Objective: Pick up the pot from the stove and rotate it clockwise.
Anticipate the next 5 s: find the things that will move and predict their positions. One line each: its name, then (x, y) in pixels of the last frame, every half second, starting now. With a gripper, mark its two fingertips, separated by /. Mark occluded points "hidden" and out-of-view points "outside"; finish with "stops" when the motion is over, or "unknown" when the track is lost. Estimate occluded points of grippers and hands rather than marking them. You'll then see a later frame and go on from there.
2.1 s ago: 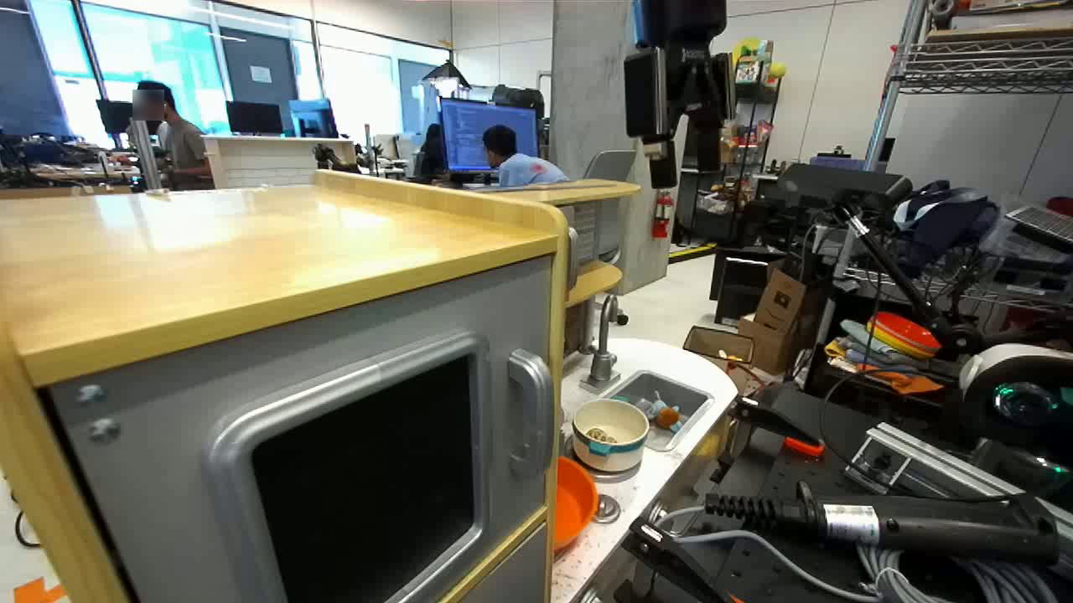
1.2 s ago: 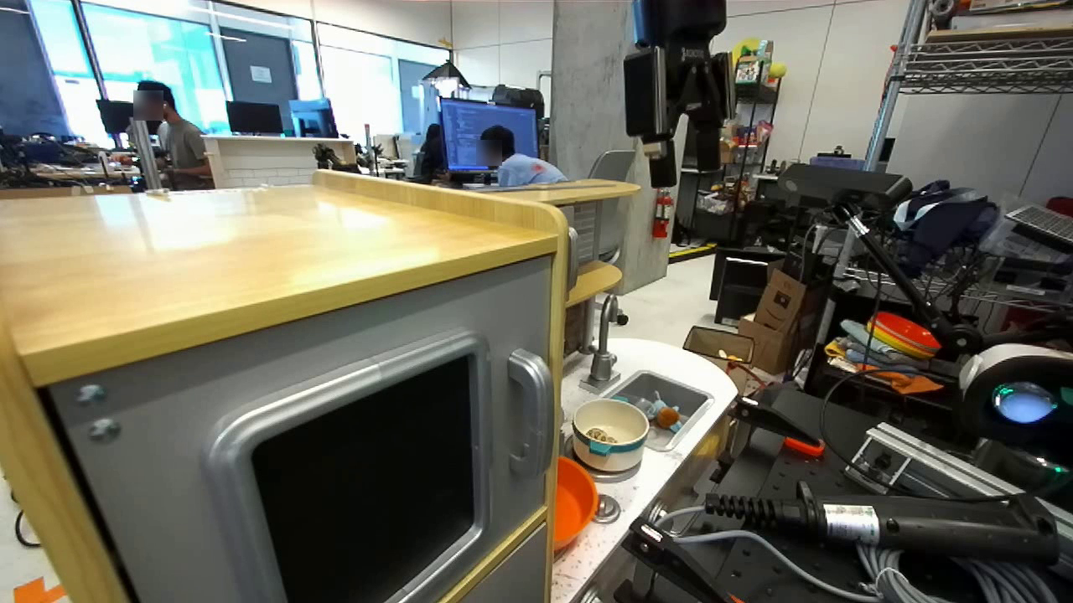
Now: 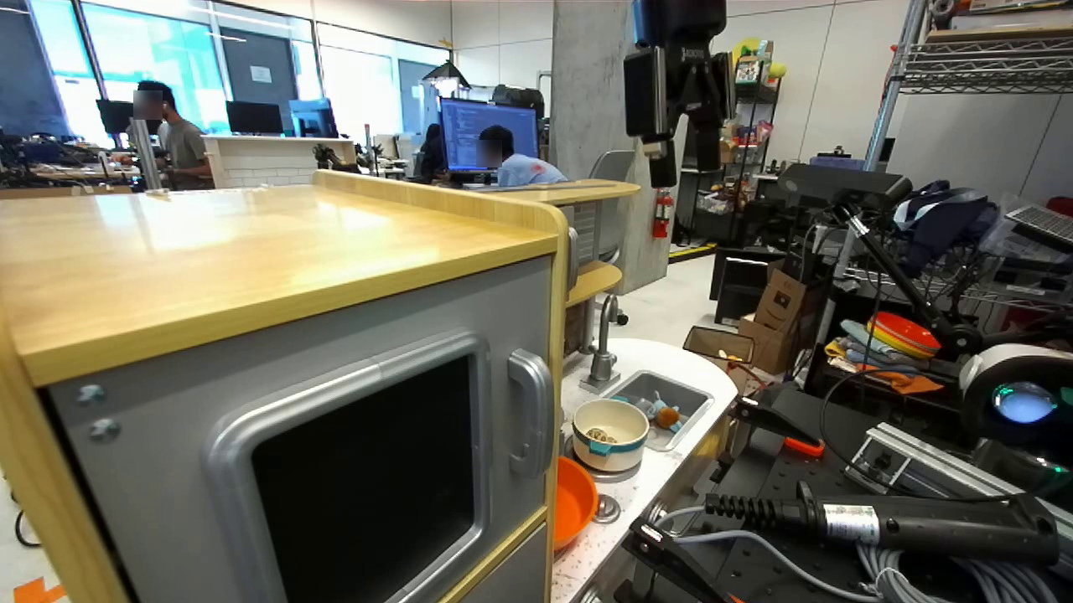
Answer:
gripper: (709, 170)/(668, 186) (709, 170)/(668, 186) (709, 170)/(668, 186) (739, 218)/(716, 256) (736, 256)/(724, 300) (707, 303)/(692, 339) (679, 359)/(660, 388) (649, 388)/(631, 413) (643, 396)/(633, 424) (645, 407)/(647, 440) (633, 402)/(654, 438)

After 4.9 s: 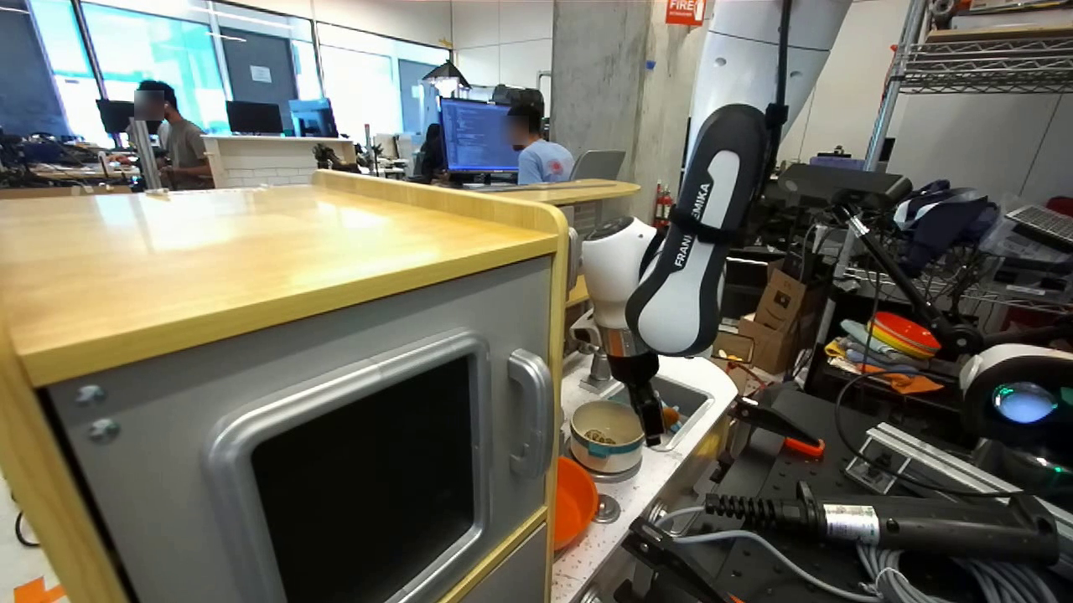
cream pot with teal handles: (607, 435) (607, 435) (607, 435) (615, 437) (629, 430) (621, 432) (614, 431) (610, 431) stops
gripper: (638, 406)/(653, 442) (625, 398)/(655, 432) (631, 421)/(666, 454) (643, 445)/(661, 462) (649, 459)/(651, 462) (625, 464)/(626, 466) (602, 451)/(601, 453) (599, 459)/(598, 460) (593, 455)/(585, 463) (589, 440)/(568, 464) (607, 420)/(583, 450)

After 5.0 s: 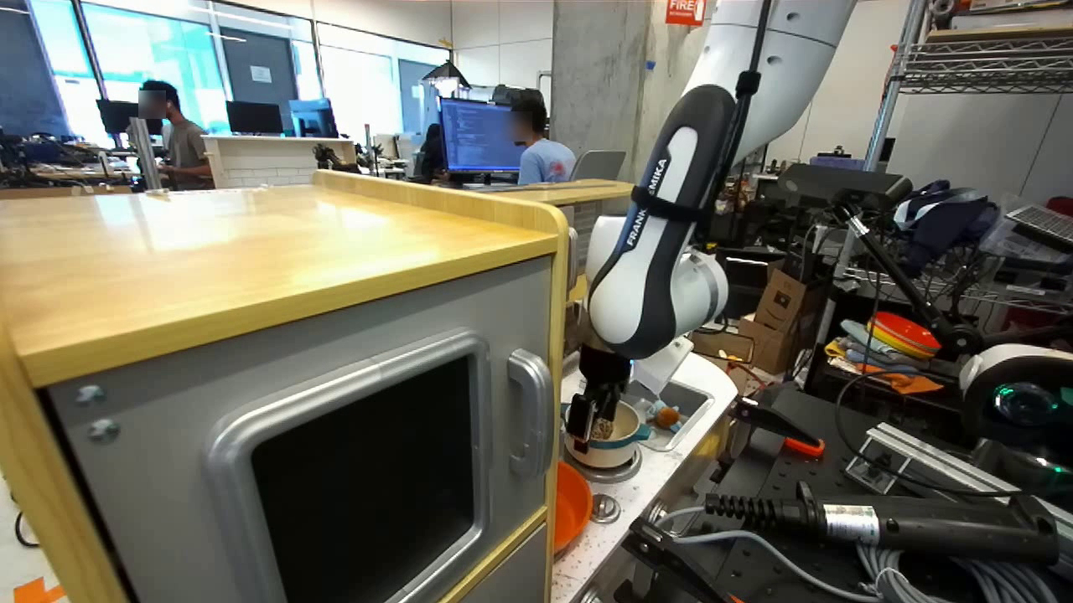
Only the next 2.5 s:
gripper: (607, 420)/(583, 450) (650, 396)/(628, 425) (685, 352)/(666, 378) (703, 284)/(687, 305) (728, 215)/(714, 230) (744, 215)/(732, 227)

